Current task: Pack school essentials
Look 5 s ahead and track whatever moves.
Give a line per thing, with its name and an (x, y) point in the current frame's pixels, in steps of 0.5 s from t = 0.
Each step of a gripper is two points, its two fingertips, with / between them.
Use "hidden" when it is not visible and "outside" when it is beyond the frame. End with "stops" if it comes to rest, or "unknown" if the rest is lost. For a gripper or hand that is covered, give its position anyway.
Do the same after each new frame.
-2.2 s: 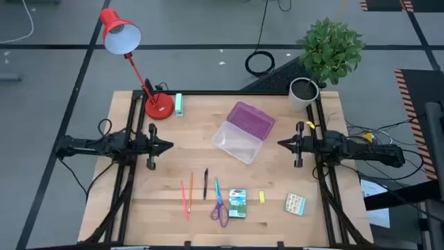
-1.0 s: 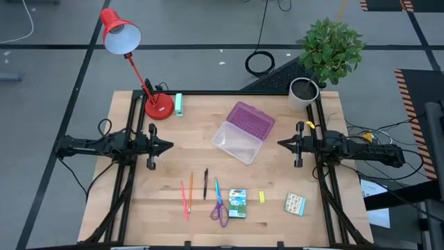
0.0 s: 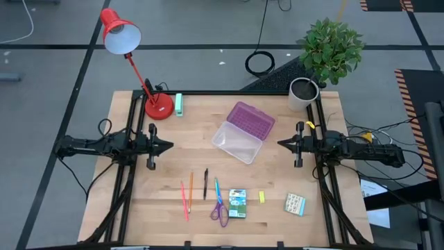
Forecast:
robot's left gripper: (174, 144)/(174, 146) (174, 144)/(174, 146) (174, 144)/(174, 146) (174, 144)/(174, 146) (174, 144)/(174, 146) (170, 141)/(170, 142) (162, 130)/(162, 131) (165, 124)/(165, 126) (167, 126)/(167, 128) (175, 131)/(175, 133) (179, 134)/(179, 136)
robot's right gripper: (277, 144)/(277, 144) (277, 144)/(277, 144) (277, 144)/(277, 144) (277, 144)/(277, 144) (277, 144)/(277, 144) (277, 144)/(277, 144) (277, 144)/(277, 144) (277, 144)/(277, 144) (277, 144)/(277, 144) (281, 139)/(281, 139) (286, 129)/(286, 129)

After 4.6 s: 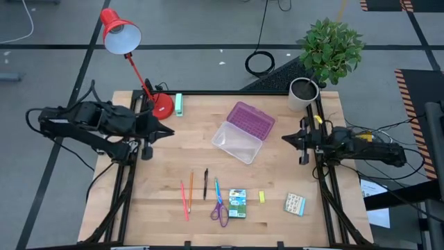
robot's left gripper: (176, 131)/(176, 133) (180, 134)/(180, 136) (187, 144)/(187, 146) (190, 169)/(191, 171) (185, 188)/(190, 193) (178, 193)/(186, 196) (179, 192)/(185, 194) (179, 193)/(185, 195) (180, 193)/(185, 195) stops
robot's right gripper: (283, 137)/(283, 137) (285, 128)/(285, 128) (278, 129)/(278, 129) (271, 138)/(271, 138) (267, 150)/(267, 150) (264, 151)/(264, 151) (258, 151)/(258, 151) stops

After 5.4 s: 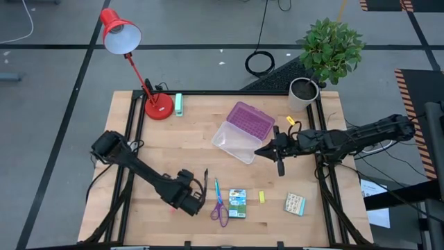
pink pen: (180, 197) (197, 200) (206, 204) (207, 205) (207, 206) (205, 203) (205, 197) (209, 176) (212, 159) (216, 158) (217, 158)
robot's left gripper: (184, 186)/(184, 187) (191, 172)/(191, 172) (205, 198)/(206, 208) (200, 199)/(201, 211) (200, 200)/(200, 209) (201, 203)/(201, 207) (200, 200)/(200, 202) (201, 175)/(201, 176) (206, 156)/(206, 157) stops
robot's right gripper: (255, 152)/(255, 152) (245, 156)/(245, 155) (245, 161)/(245, 157) (245, 161)/(245, 157) (245, 161)/(245, 157) (245, 161)/(245, 157) (245, 161)/(245, 157) (244, 160)/(245, 152) (232, 163)/(233, 153) (225, 161)/(226, 151) (224, 162)/(225, 156)

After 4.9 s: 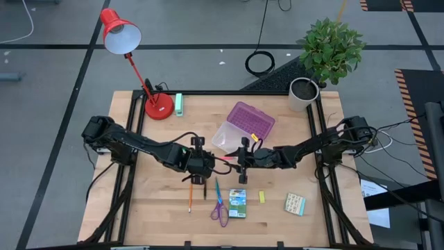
pink pen: (217, 158) (217, 159) (218, 159) (219, 158) (227, 153) (233, 146) (237, 140) (234, 141) (234, 141) (234, 144) (234, 148)
robot's right gripper: (224, 162)/(225, 156) (224, 160)/(224, 158) (224, 159)/(225, 158) (226, 157)/(226, 156) (236, 153)/(236, 152) (241, 146)/(241, 144) (243, 142)/(243, 141) (241, 143)/(241, 142) stops

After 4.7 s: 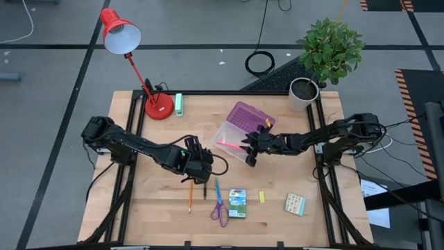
robot's left gripper: (205, 150)/(208, 162) (203, 154)/(207, 166) (191, 178)/(194, 190) (192, 185)/(184, 193) (195, 186)/(185, 189) (195, 187)/(185, 189) (192, 187)/(186, 188) (190, 186)/(188, 187) (189, 187)/(188, 187) (190, 186)/(189, 186) (193, 186)/(192, 187)
robot's right gripper: (239, 145)/(241, 141) (239, 148)/(241, 142) (243, 151)/(244, 144) stops

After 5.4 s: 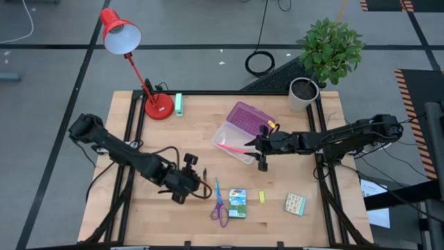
orange pencil: (196, 178) (207, 164) (219, 152) (234, 149) (243, 152) (247, 155) (248, 157) (248, 157) (248, 151) (246, 141) (243, 135)
robot's left gripper: (200, 178)/(200, 179) (210, 163)/(210, 164) (219, 147)/(219, 149) (237, 148)/(237, 150) (246, 155)/(246, 156) (249, 156)/(249, 157) (250, 157)/(250, 158) (250, 157)/(250, 158) (241, 148)/(242, 156) (211, 138)/(213, 150) (210, 136)/(212, 148)
robot's right gripper: (244, 152)/(244, 145) (242, 151)/(243, 144) (245, 155)/(244, 147) (246, 162)/(246, 153) (248, 164)/(249, 151) (244, 163)/(245, 152) (244, 161)/(245, 154) (244, 159)/(245, 156) (245, 158)/(245, 156) (245, 145)/(245, 144) (246, 147)/(246, 147)

